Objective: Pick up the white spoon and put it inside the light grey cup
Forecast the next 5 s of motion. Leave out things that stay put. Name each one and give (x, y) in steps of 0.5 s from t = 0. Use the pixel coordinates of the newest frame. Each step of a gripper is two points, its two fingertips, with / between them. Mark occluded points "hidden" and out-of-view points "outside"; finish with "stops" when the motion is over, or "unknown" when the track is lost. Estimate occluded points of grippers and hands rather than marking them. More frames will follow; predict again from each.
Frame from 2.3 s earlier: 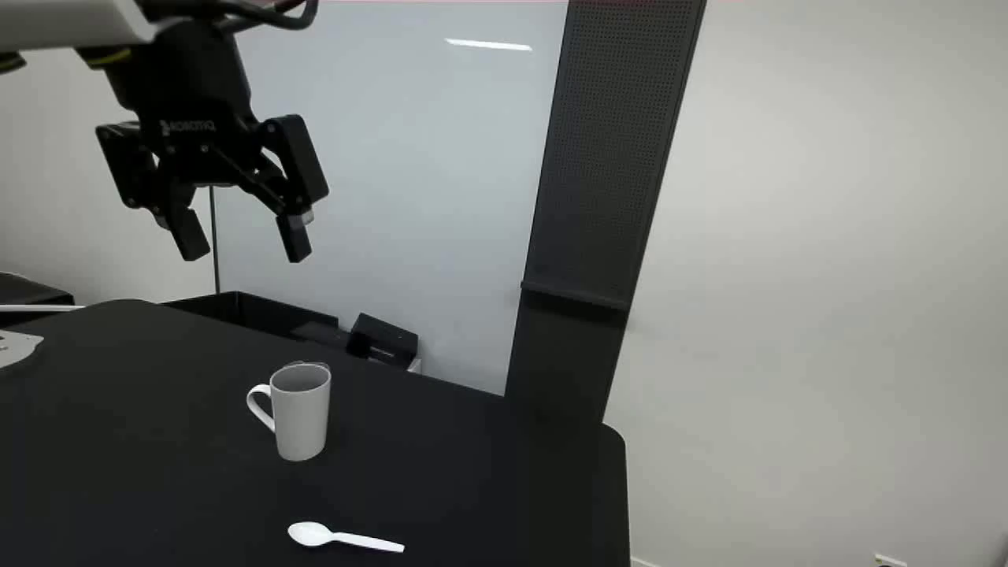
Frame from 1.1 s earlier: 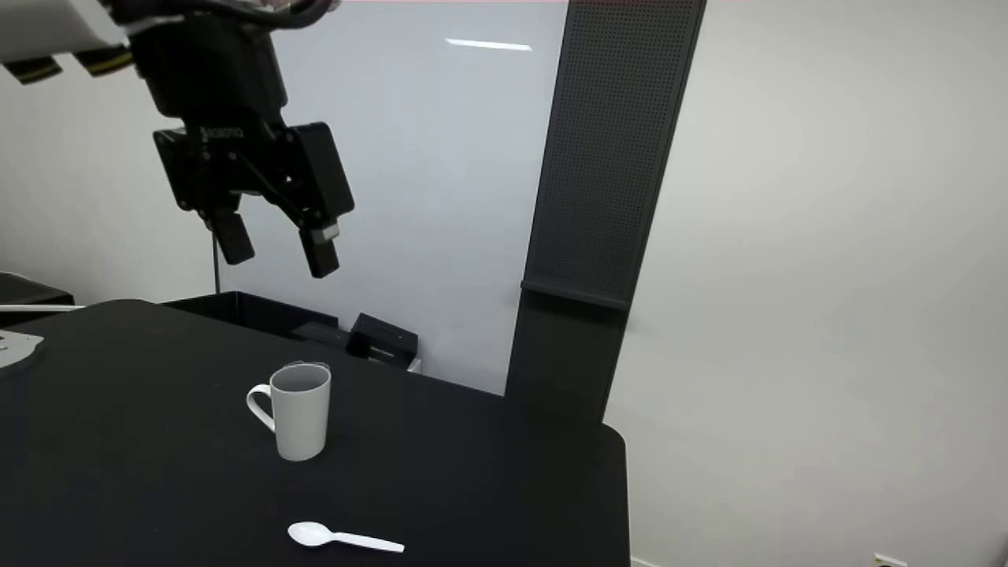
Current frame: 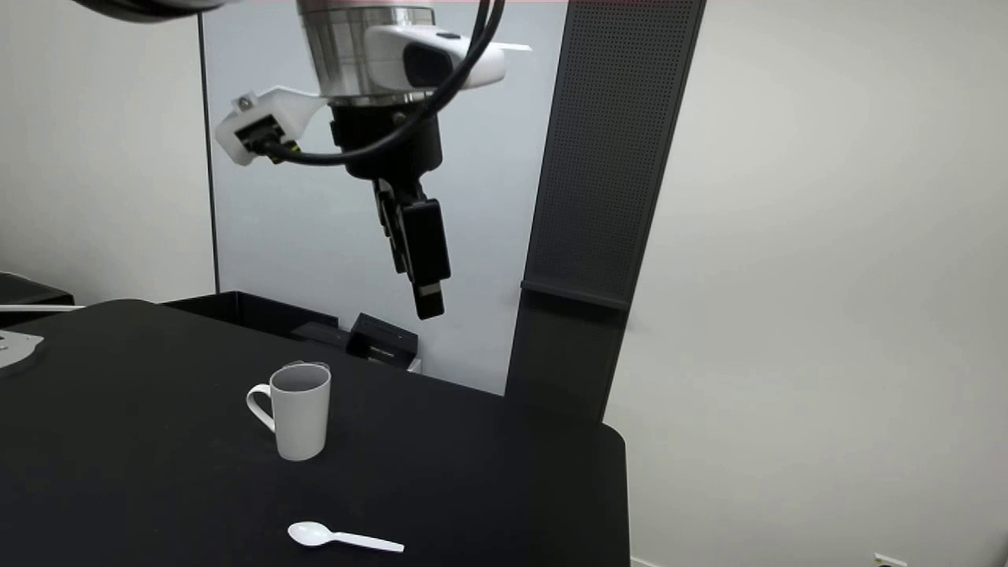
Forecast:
gripper: (433, 311)/(409, 271) (408, 295)/(416, 256) (358, 317)/(382, 279) (345, 339)/(367, 300) (346, 340)/(367, 301) (350, 371)/(371, 331) (357, 413)/(379, 370) (355, 442)/(375, 395) (369, 476)/(384, 424) (362, 518)/(379, 461) (352, 528)/(367, 471)

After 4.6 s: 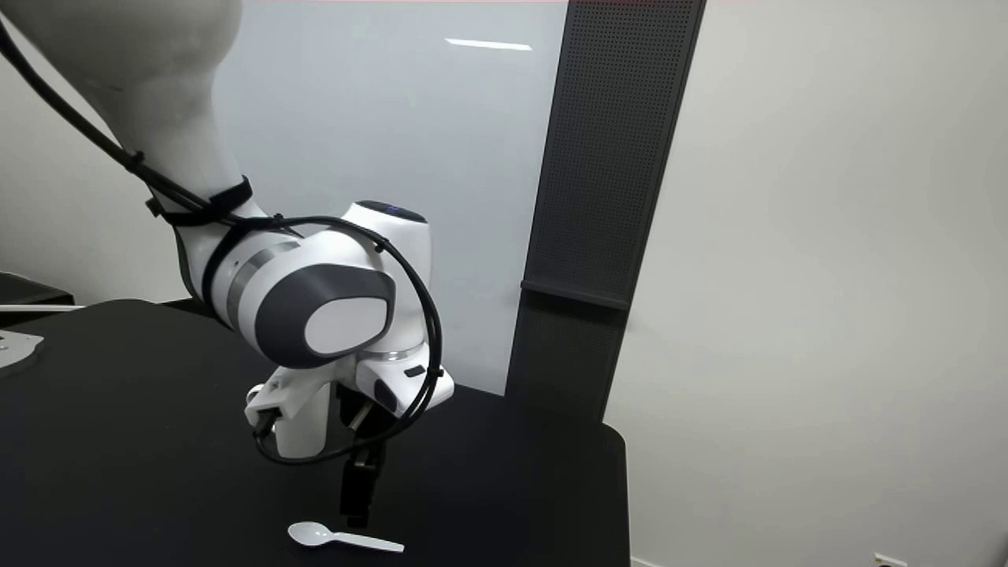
white plastic spoon: (345, 537) (345, 537) (345, 537) (345, 537) (345, 537) (345, 537) (345, 537) (345, 537) (349, 534) (366, 510) (358, 464)
gripper: (360, 522)/(376, 465) (352, 530)/(367, 473) (355, 536)/(368, 478) (355, 537)/(368, 478) (342, 546)/(357, 487) (340, 555)/(355, 494) (336, 562)/(351, 502) (339, 556)/(347, 524) (346, 543)/(349, 533) (365, 521)/(369, 512) (355, 475)/(360, 467)

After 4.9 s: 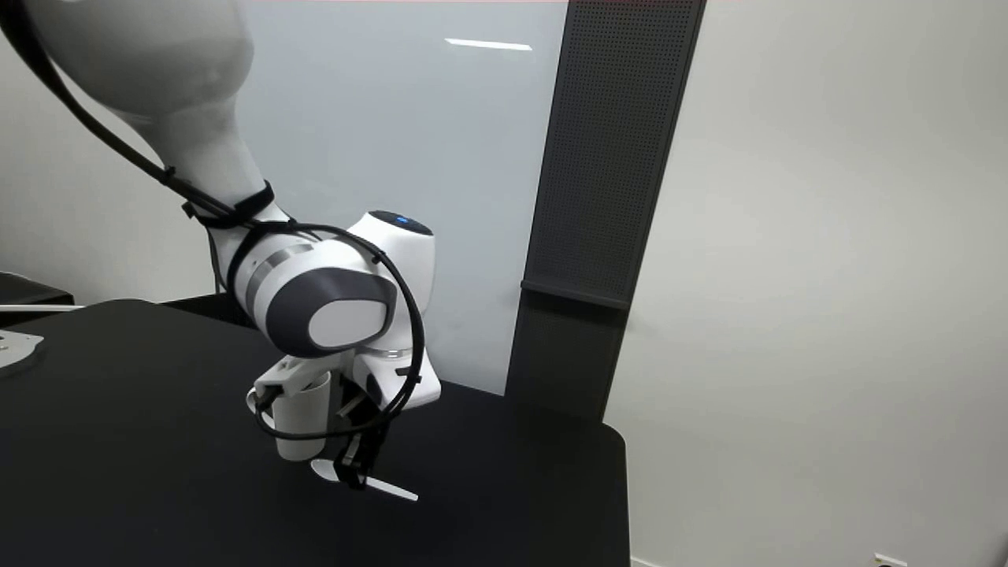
white plastic spoon: (364, 480) (342, 418) (317, 379) (291, 343) (263, 333) (255, 330) (269, 331) (283, 336) (278, 353) (279, 374) (292, 410)
gripper: (359, 491)/(364, 483) (337, 427)/(343, 420) (311, 377)/(317, 371) (285, 351)/(292, 344) (258, 342)/(265, 335) (247, 338)/(254, 332) (259, 338)/(266, 332) (280, 343)/(286, 337) (269, 360)/(275, 354) (258, 375)/(277, 357) (265, 365)/(297, 328)

